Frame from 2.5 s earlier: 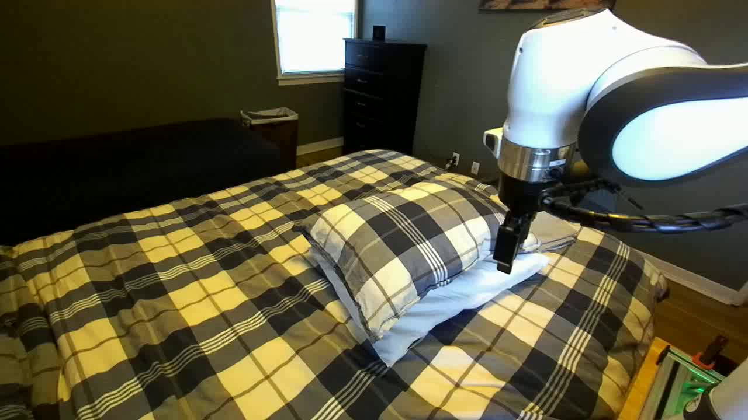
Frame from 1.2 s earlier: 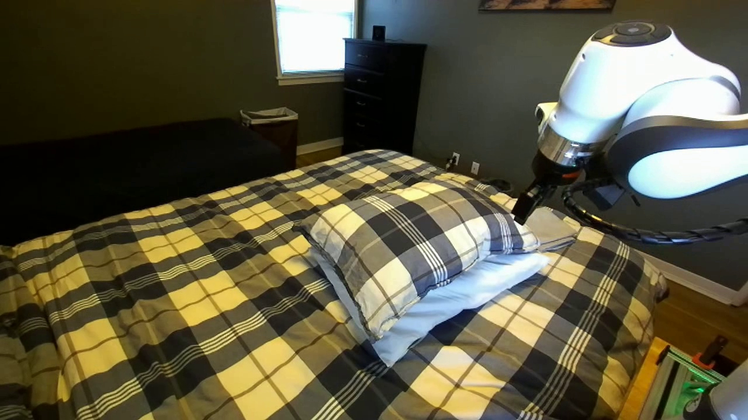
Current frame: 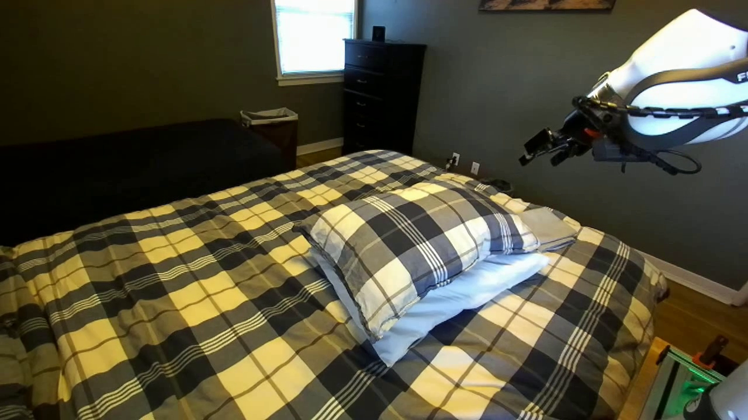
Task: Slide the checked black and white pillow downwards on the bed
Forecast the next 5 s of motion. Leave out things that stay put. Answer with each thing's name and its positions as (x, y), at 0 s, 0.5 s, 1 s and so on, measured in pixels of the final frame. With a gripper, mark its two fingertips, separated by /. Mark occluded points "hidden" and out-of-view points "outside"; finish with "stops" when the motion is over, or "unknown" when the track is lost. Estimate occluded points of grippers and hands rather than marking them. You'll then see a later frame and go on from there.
gripper: (551, 163)/(522, 163) (549, 162)/(521, 163) (550, 161)/(522, 162) (542, 181)/(516, 184) (509, 203)/(488, 209) (504, 193)/(484, 201) (493, 200)/(470, 204) (489, 214)/(463, 211) (487, 212)/(461, 208) (486, 225)/(458, 220) (479, 232)/(451, 226)

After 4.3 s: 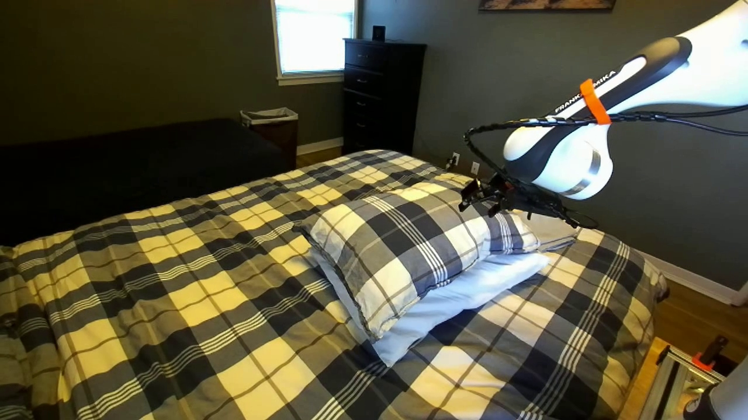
checked black and white pillow: (410, 243) (410, 243) (410, 243) (409, 241) (408, 240) (418, 248) (430, 258) (448, 274) (470, 289) (495, 302) (510, 310)
gripper: (487, 215)/(461, 210) (484, 232)/(456, 227) (472, 231)/(444, 225) (463, 238)/(444, 234) (458, 236)/(455, 236) (478, 239)/(476, 239) (508, 242)/(506, 242) (528, 243)/(527, 243) (553, 256)/(551, 256) (581, 266)/(579, 267) (592, 266)/(590, 267)

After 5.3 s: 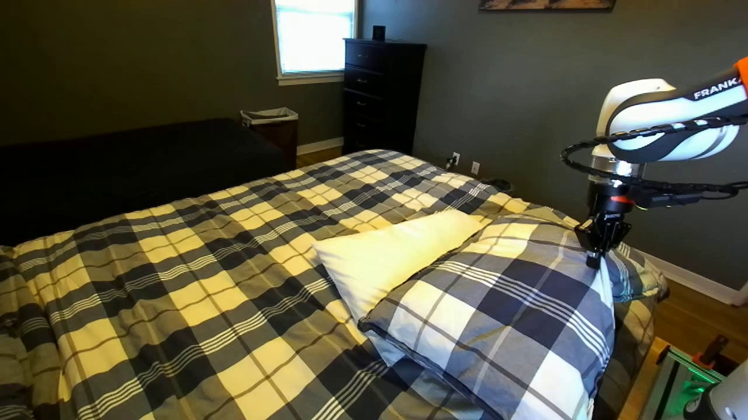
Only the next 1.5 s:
checked black and white pillow: (513, 312) (530, 318) (531, 320) (524, 322)
gripper: (596, 266)/(594, 267) (609, 263)/(607, 264) (611, 263)/(604, 264) (616, 241)/(588, 242)

